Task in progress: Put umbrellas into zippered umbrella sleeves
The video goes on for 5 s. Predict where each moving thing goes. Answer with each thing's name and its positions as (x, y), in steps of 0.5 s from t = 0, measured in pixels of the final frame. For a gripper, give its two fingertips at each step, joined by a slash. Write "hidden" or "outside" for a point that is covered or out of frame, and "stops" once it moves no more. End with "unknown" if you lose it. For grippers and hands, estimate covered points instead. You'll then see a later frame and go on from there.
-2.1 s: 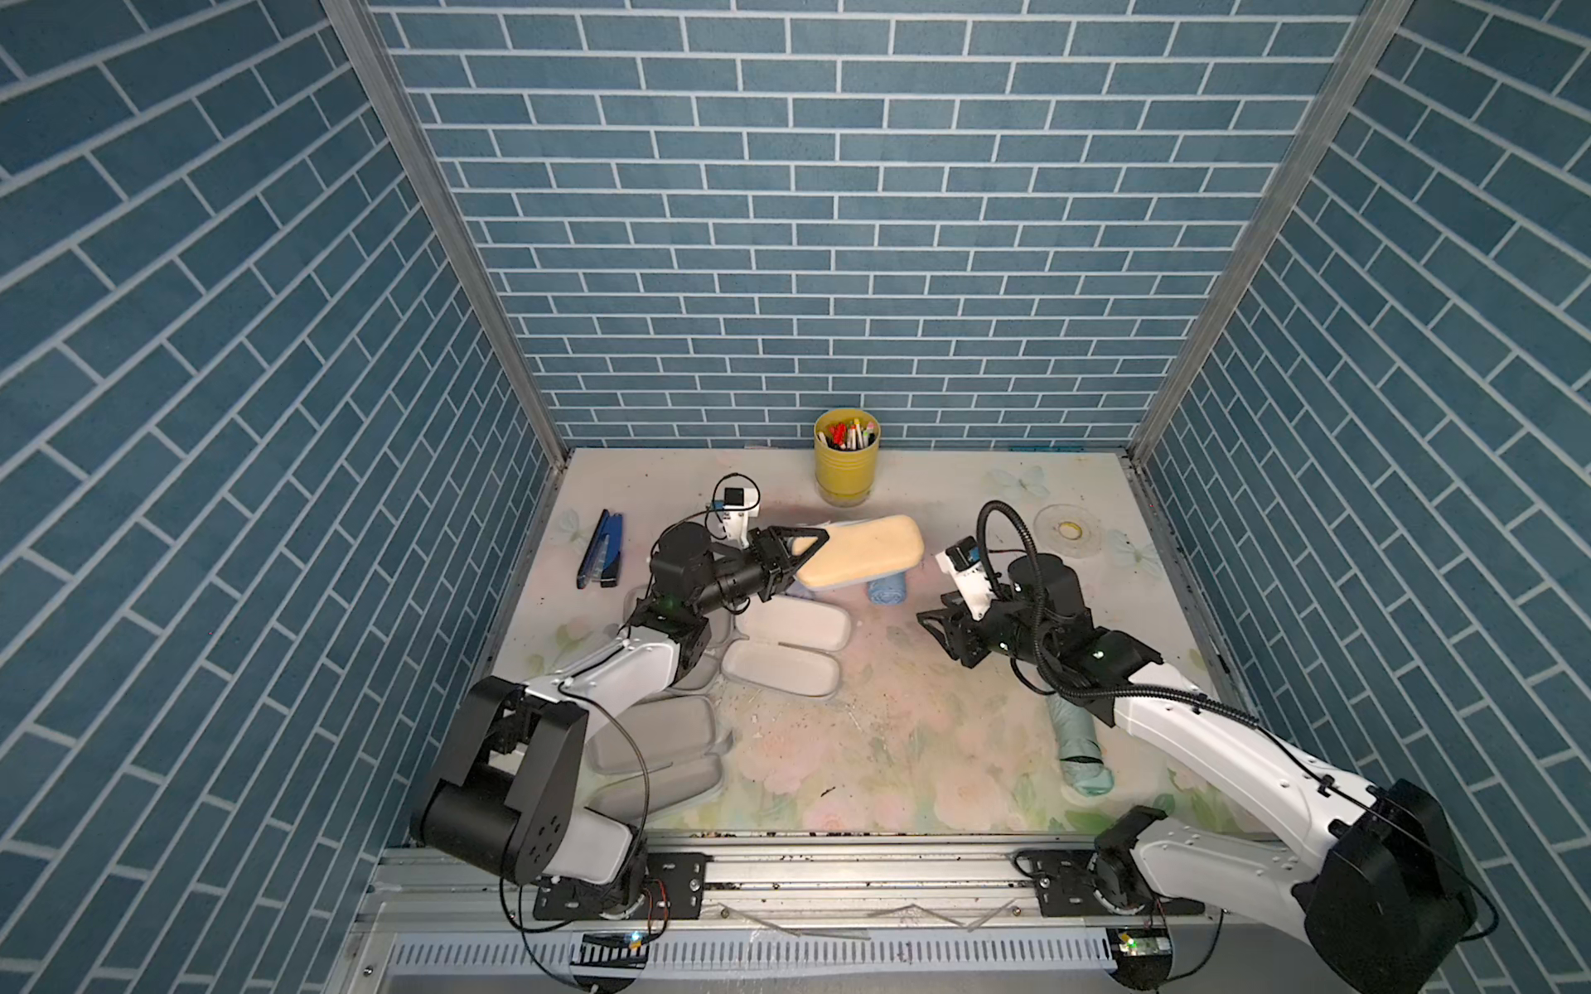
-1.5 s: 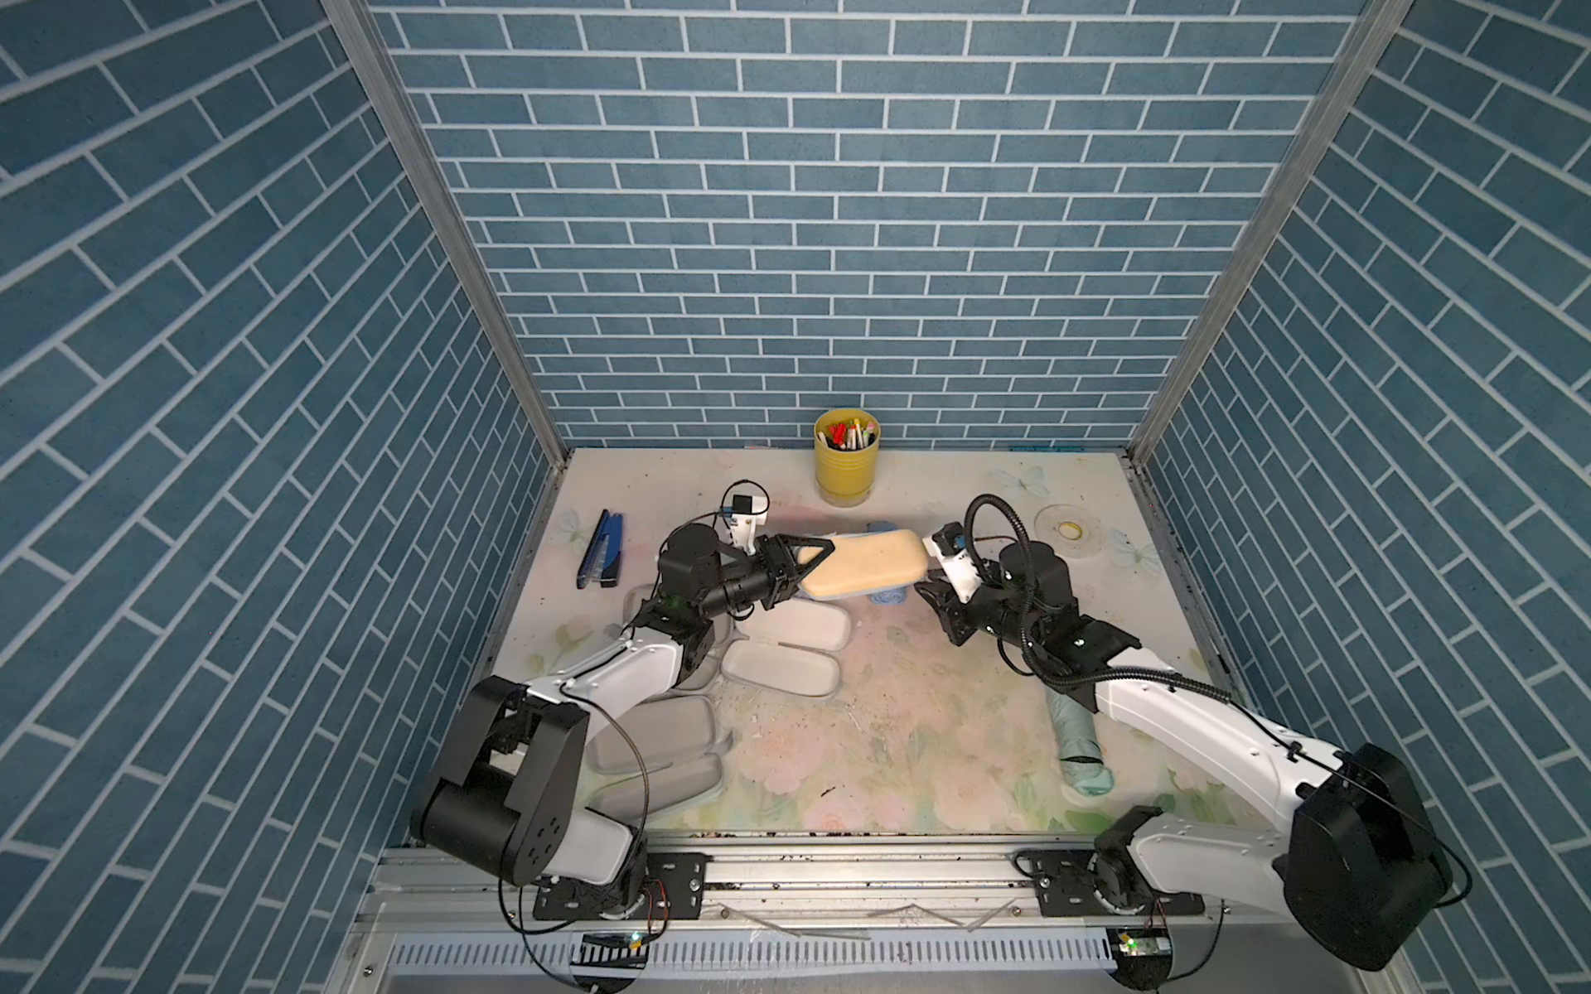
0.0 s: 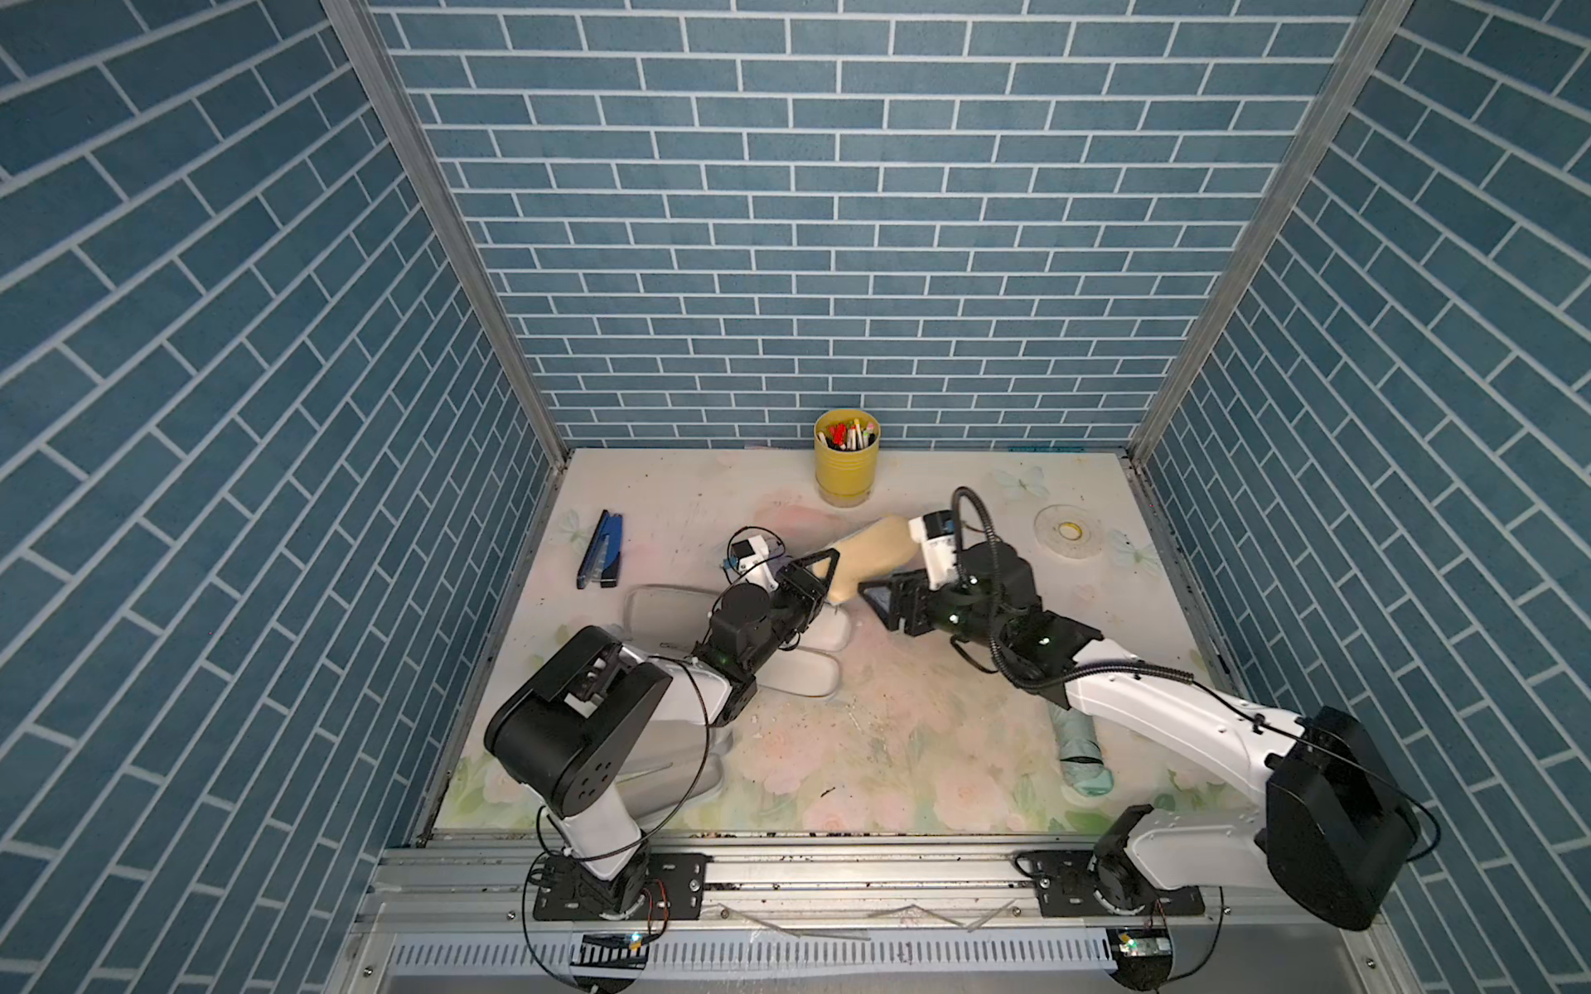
beige zippered umbrella sleeve: (868, 557) (870, 559) (883, 552) (895, 549) (875, 594) (861, 591) (853, 580) (847, 572) (845, 567) stops
robot's left gripper: (834, 563)/(838, 553) (842, 572)/(846, 561) (851, 564)/(855, 554) (848, 565)/(859, 542) (855, 567)/(882, 558) (864, 563)/(873, 559) (849, 546)/(858, 541) (846, 541)/(856, 535) (844, 535)/(854, 529) (830, 529)/(840, 521) (837, 542)/(847, 533)
robot's right gripper: (859, 588)/(890, 581) (881, 549)/(895, 566) (884, 554)/(897, 573) (891, 548)/(897, 557) (872, 598)/(880, 599) (864, 605)/(878, 603) (887, 653)/(904, 635) (872, 637)/(885, 623) (877, 625)/(878, 624) (843, 638)/(844, 638) (833, 636)/(833, 636)

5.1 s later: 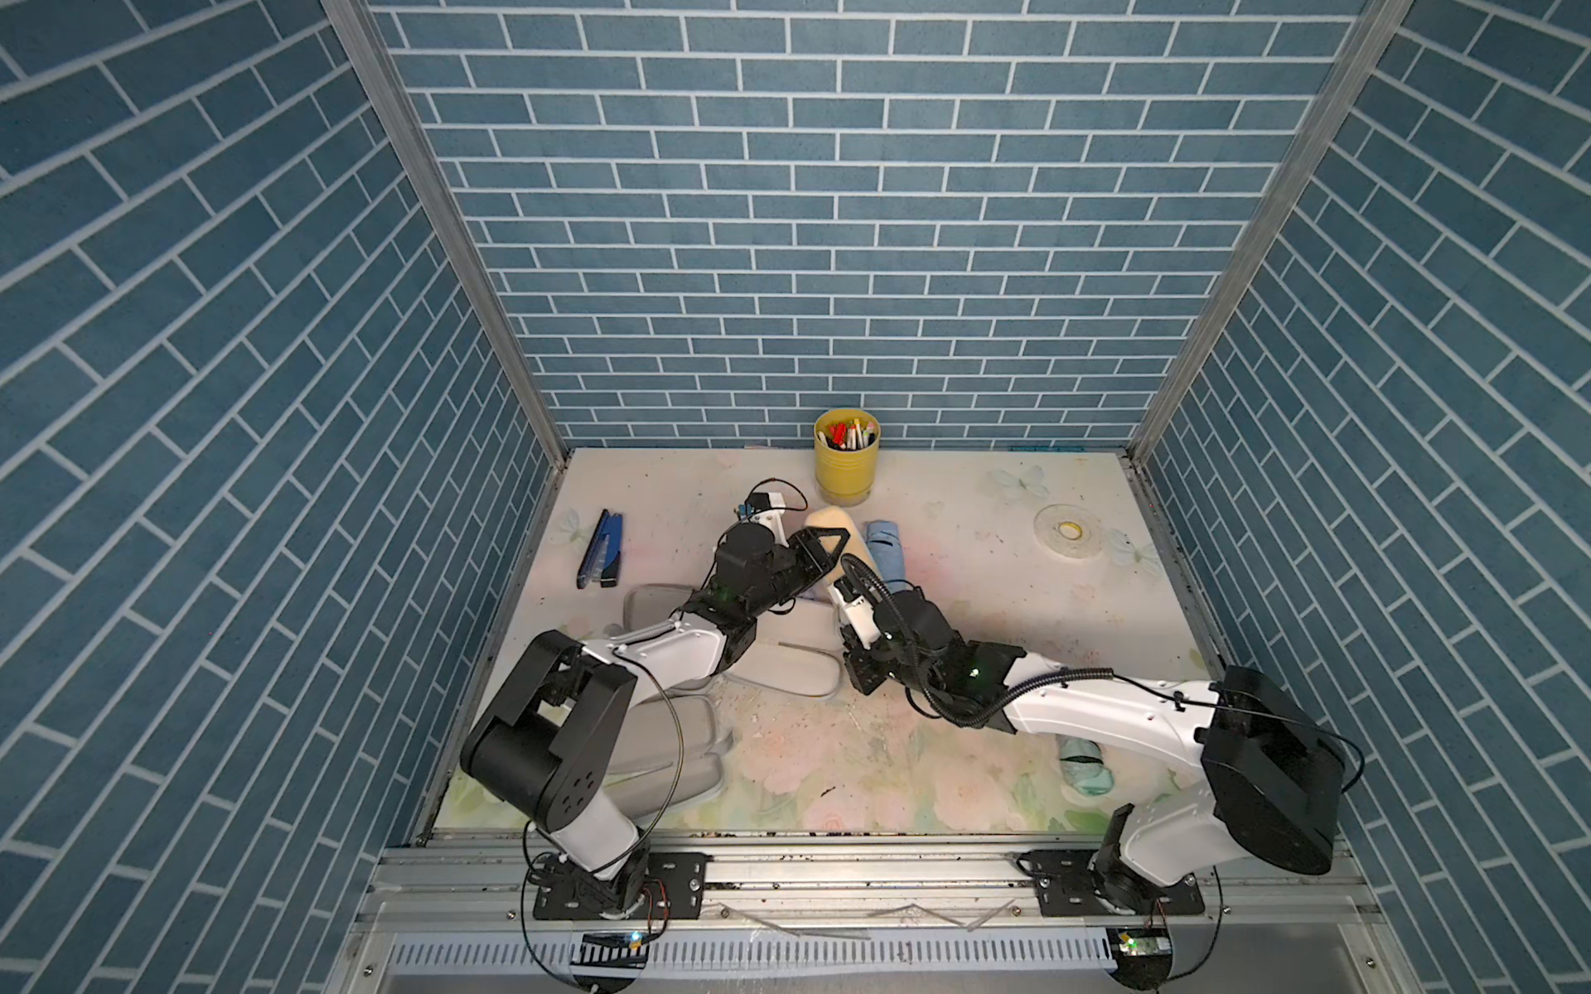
beige zippered umbrella sleeve: (838, 562) (892, 542) (1013, 634) (1013, 640) (1017, 630) (1031, 608) stops
light blue zippered sleeve with pale lining: (788, 646) (788, 646) (788, 646) (788, 646) (788, 646) (788, 646) (788, 646) (784, 642) (811, 650) (846, 662) (881, 674)
robot's left gripper: (837, 542)/(848, 533) (887, 518)/(900, 510) (1015, 621)/(1042, 616) (924, 578)/(972, 572) (761, 524)/(816, 523) (688, 570)/(736, 562) (661, 611)/(707, 596) (670, 619)/(712, 603) (688, 620)/(726, 606) (761, 643)/(802, 634) (806, 660)/(837, 654)
robot's right gripper: (835, 635)/(835, 635) (923, 567)/(949, 559) (1027, 564)/(1061, 576) (1011, 621)/(1062, 635) (988, 643)/(1031, 651) (1006, 611)/(1059, 613) (855, 620)/(894, 594) (810, 624)/(824, 610) (886, 657)/(888, 656) (921, 629)/(968, 631) (872, 576)/(921, 573)

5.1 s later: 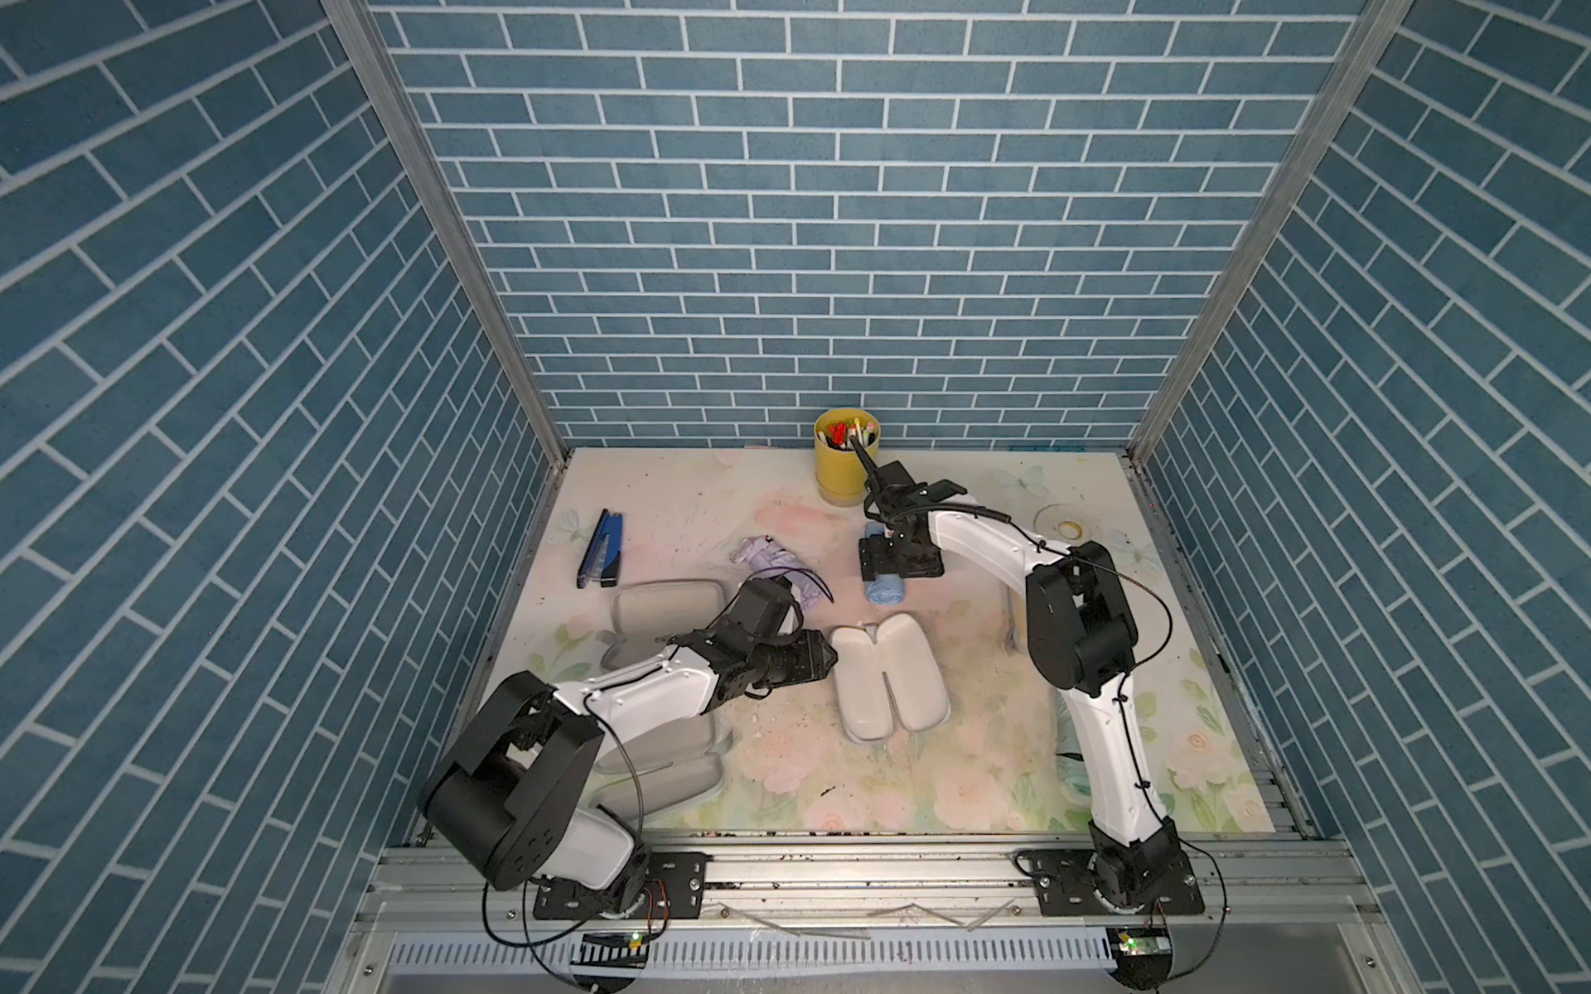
light blue zippered sleeve with pale lining: (887, 676) (887, 676) (886, 681) (886, 695) (913, 701) (914, 689) (910, 695) (908, 694) stops
folded light blue umbrella: (885, 562) (886, 562) (891, 595) (897, 672) (894, 709) (885, 697) (886, 703) (887, 701) (887, 701) hidden hidden
robot's left gripper: (808, 664)/(837, 658) (814, 668)/(838, 663) (821, 674)/(836, 670) (841, 681)/(845, 679) (859, 691)/(861, 690) (859, 687)/(860, 686) (838, 699)/(857, 689) (867, 706)/(880, 701) (852, 707)/(872, 696) (872, 699)/(898, 689) (873, 706)/(899, 695)
robot's right gripper: (869, 575)/(915, 572) (867, 576)/(912, 570) (887, 589)/(909, 585) (894, 699)/(918, 695) (889, 727)/(914, 726) (877, 714)/(902, 709) (917, 656)/(964, 660) (896, 694)/(935, 702) (876, 706)/(905, 708) (899, 697)/(905, 699) (920, 716)/(926, 719)

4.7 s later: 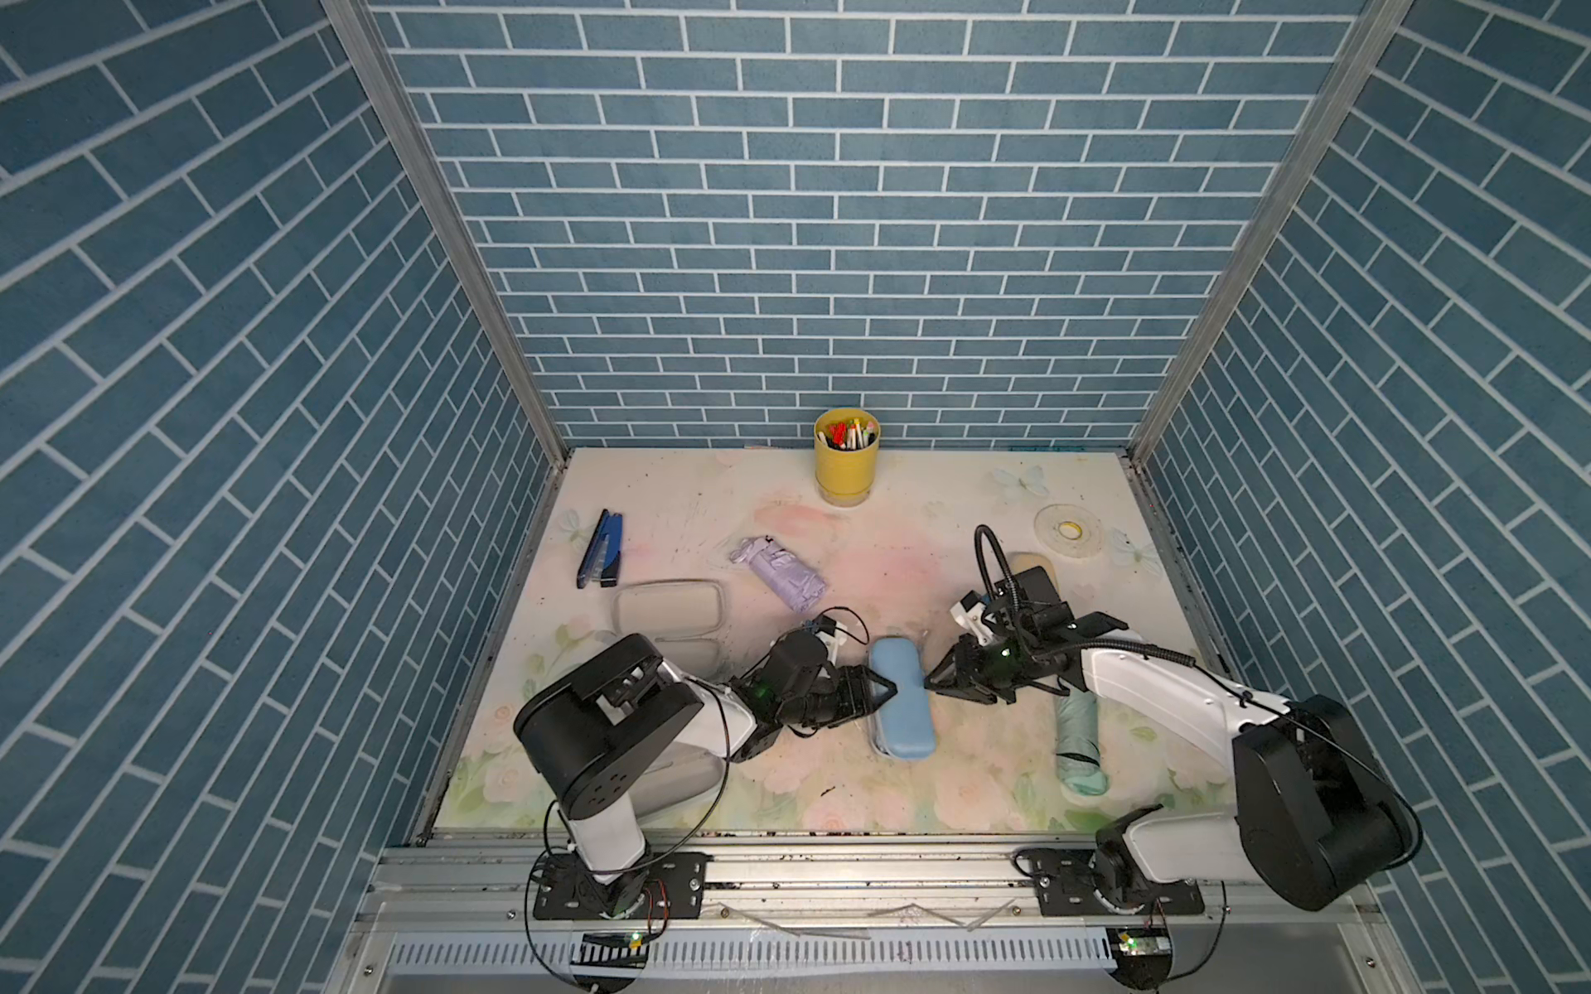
light blue zippered sleeve with pale lining: (900, 696) (895, 694) (894, 688) (897, 675) (897, 655) (882, 643) (864, 638) (832, 620) (829, 616) (836, 627) (837, 628)
robot's left gripper: (871, 702)/(895, 692) (872, 706)/(894, 697) (883, 704)/(887, 702) (884, 693)/(887, 689) (894, 665)/(897, 662) (848, 629)/(863, 612) (859, 623)/(873, 612) (833, 584)/(839, 579) (841, 588)/(848, 586) stops
robot's right gripper: (924, 686)/(934, 691) (910, 711)/(914, 714) (914, 680)/(939, 699) (909, 680)/(930, 699) (893, 683)/(907, 694) (880, 669)/(886, 674) (857, 675)/(863, 680) (902, 626)/(916, 625) (875, 632)/(893, 612) (868, 617)/(882, 599) (867, 608)/(868, 608)

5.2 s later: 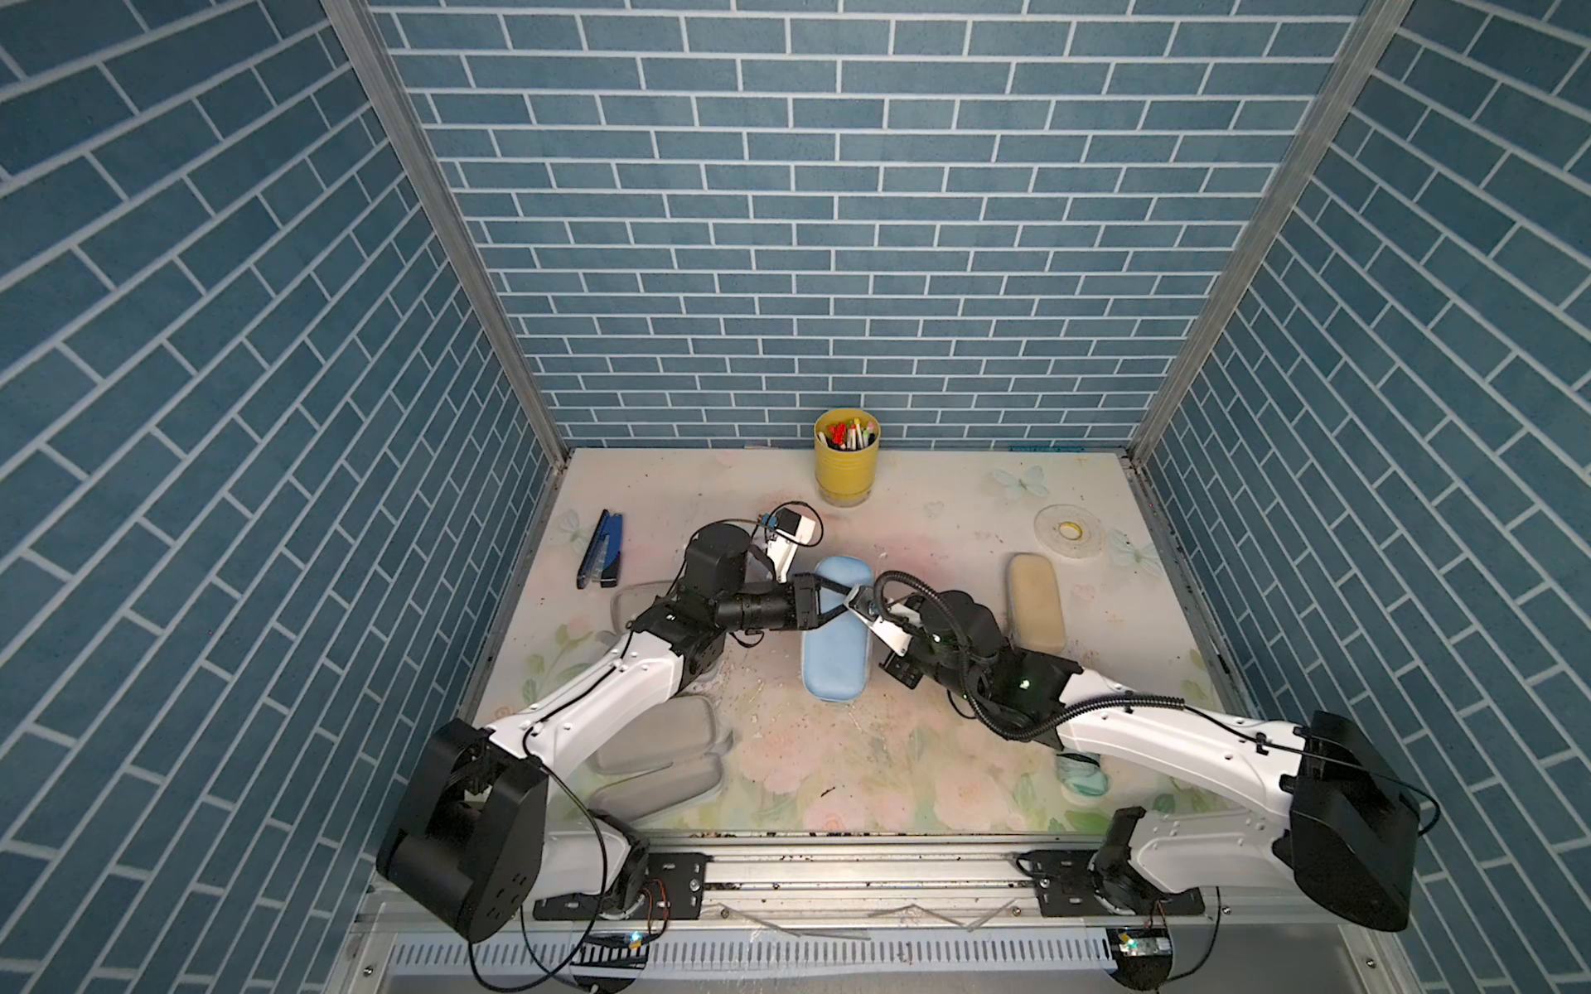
light blue zippered sleeve with pale lining: (838, 629) (826, 614) (815, 595) (808, 569) (820, 568) (835, 572) (843, 598) (839, 601) (820, 589) stops
robot's left gripper: (851, 597)/(859, 596) (834, 571)/(843, 569) (793, 562)/(802, 556) (787, 547)/(794, 539) (800, 552)/(805, 544) (763, 572)/(787, 549) (791, 601)/(809, 585) (815, 589)/(819, 582) (792, 578)/(798, 569) (804, 583)/(811, 576) (807, 580)/(813, 574)
robot's right gripper: (869, 617)/(869, 616) (846, 681)/(846, 680) (827, 671)/(842, 660) (839, 600)/(861, 613) (835, 580)/(844, 593) (865, 570)/(867, 580) (868, 595)/(871, 605) (865, 599)/(873, 619) (918, 645)/(934, 638) (892, 629)/(906, 615) (891, 625)/(892, 624)

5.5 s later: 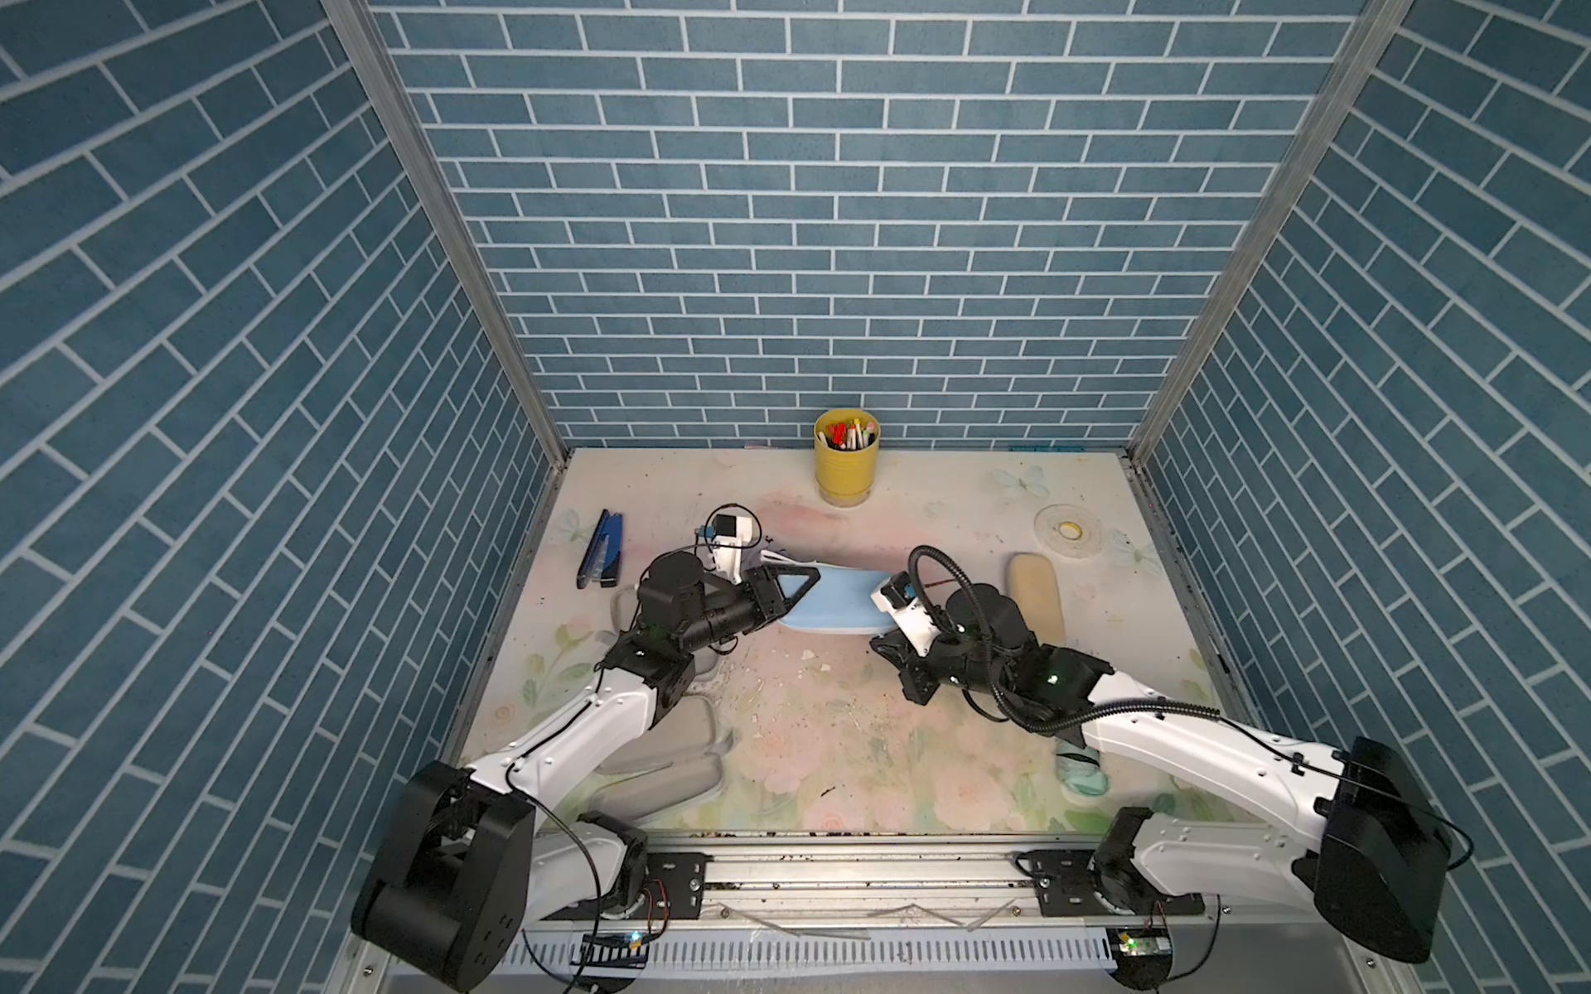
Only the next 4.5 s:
light blue zippered sleeve with pale lining: (833, 596) (838, 588) (845, 582) (857, 576) (866, 592) (858, 617) (849, 622) (846, 613) (841, 607) (840, 600)
robot's left gripper: (808, 578)/(816, 572) (822, 586)/(831, 578) (803, 573)/(810, 564) (824, 583)/(831, 572) (784, 595)/(814, 576) (832, 601)/(861, 597) (850, 585)/(859, 584) (847, 569)/(856, 570) (844, 563)/(854, 564) (842, 554)/(852, 556)
robot's right gripper: (871, 646)/(872, 645) (830, 642)/(831, 641) (863, 589)/(885, 604) (859, 571)/(864, 580) (874, 576)/(881, 580) (850, 623)/(856, 621) (854, 624)/(864, 621) (886, 652)/(900, 636) (871, 642)/(887, 622) (868, 646)/(883, 625)

